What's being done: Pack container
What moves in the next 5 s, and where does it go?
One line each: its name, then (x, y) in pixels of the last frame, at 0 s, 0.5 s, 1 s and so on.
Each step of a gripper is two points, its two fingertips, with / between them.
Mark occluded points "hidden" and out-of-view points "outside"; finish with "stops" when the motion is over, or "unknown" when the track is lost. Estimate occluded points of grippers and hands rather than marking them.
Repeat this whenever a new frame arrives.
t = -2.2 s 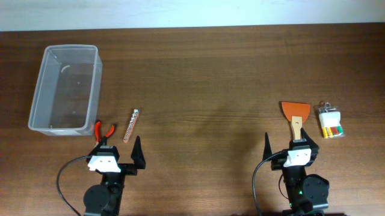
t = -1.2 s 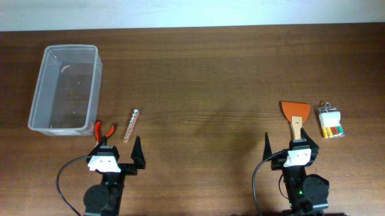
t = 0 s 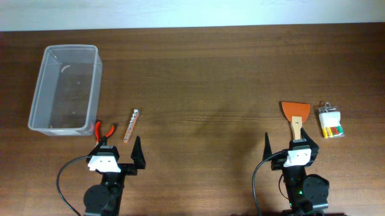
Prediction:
clear plastic container: (66, 89) (66, 89) (66, 89) (66, 89) (66, 89) (66, 89) (66, 89) (68, 89) (71, 87) (74, 86) (77, 83)
robot's left gripper: (106, 137)/(137, 138) (106, 137)/(137, 138) (106, 137)/(137, 138) (105, 143)/(136, 141) (82, 135)/(116, 125) (63, 129)/(91, 108) (54, 149)/(64, 120) (60, 144)/(67, 120) (62, 134)/(65, 126) (64, 130)/(65, 129) (64, 124)/(64, 123)
robot's right gripper: (267, 134)/(299, 129) (267, 134)/(299, 129) (267, 134)/(299, 129) (265, 134)/(296, 131) (264, 126)/(295, 124) (259, 125)/(290, 125) (257, 128)/(287, 128) stops

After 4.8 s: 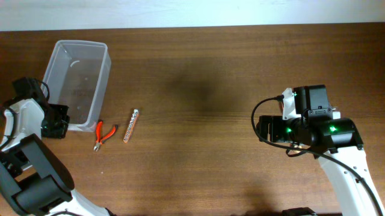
clear plastic container: (76, 85) (94, 79) (163, 79) (193, 114) (197, 124) stops
robot's left gripper: (66, 128)/(66, 127) (65, 113)/(65, 113) (130, 94)/(131, 94) (149, 114)/(150, 114) (152, 126)/(152, 126) (143, 132)/(155, 132) (142, 128)/(157, 129) (138, 115)/(155, 115) (96, 91)/(130, 94) (105, 105)/(132, 110) (115, 112)/(139, 119)
robot's right gripper: (257, 128)/(287, 128) (257, 128)/(287, 128) (258, 128)/(288, 128) (272, 125)/(302, 130) (273, 129)/(303, 133) stops

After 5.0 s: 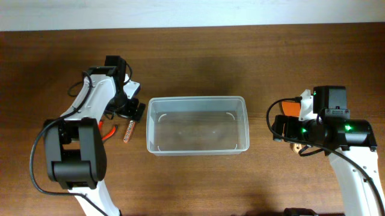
orange socket rail: (131, 125) (131, 125) (131, 125) (131, 125) (129, 119) (145, 122) (166, 126) (187, 130) (192, 131) stops
robot's left gripper: (115, 112)/(139, 119) (122, 118)/(145, 126) (125, 123)/(140, 128) (132, 127)/(133, 127) (130, 123)/(132, 123) (134, 94)/(138, 96) (192, 114)/(193, 118) (193, 129)/(193, 132) (192, 127)/(194, 137) (165, 83)/(181, 109) (52, 106)/(94, 109)

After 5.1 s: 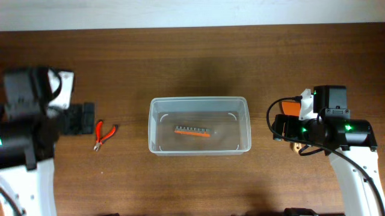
red-handled pliers: (103, 134) (103, 134) (103, 134) (104, 135) (102, 137) (98, 131) (109, 118) (169, 114) (180, 120) (179, 129) (177, 136)
robot's left gripper: (48, 114)/(89, 114) (73, 130)/(102, 132) (75, 125)/(103, 131) (82, 128)/(107, 134) (92, 130)/(99, 131) (94, 130)/(96, 130) (96, 95)/(99, 96) (181, 93)/(183, 95) (189, 124)/(189, 126) (182, 116)/(193, 137) (145, 68)/(168, 92)

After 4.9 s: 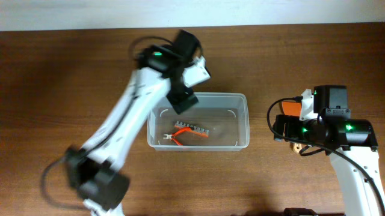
robot's left gripper: (166, 77)/(184, 102) (38, 76)/(78, 77) (23, 87)/(61, 77) stops
robot's right gripper: (274, 128)/(305, 133) (319, 105)/(351, 117) (294, 108)/(294, 108) (270, 113)/(270, 113) (255, 114)/(255, 114) (247, 116)/(248, 116) (244, 116)/(245, 116) (276, 97)/(300, 102) (321, 112)/(356, 126) (297, 132)/(330, 138) (285, 126)/(314, 130)

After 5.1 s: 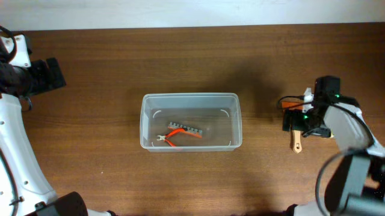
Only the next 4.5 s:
orange scraper with wooden handle: (296, 123) (296, 123) (296, 123) (296, 124) (297, 123) (289, 100) (245, 81) (195, 106) (191, 121) (191, 123)
robot's right gripper: (284, 126)/(311, 131) (281, 127)/(307, 131) (281, 134)/(306, 139) (289, 138)/(298, 140) (292, 139)/(294, 139) (300, 114)/(302, 114) (245, 102)/(246, 100) (204, 116)/(205, 114) (204, 130)/(205, 124) (209, 128)/(213, 111)

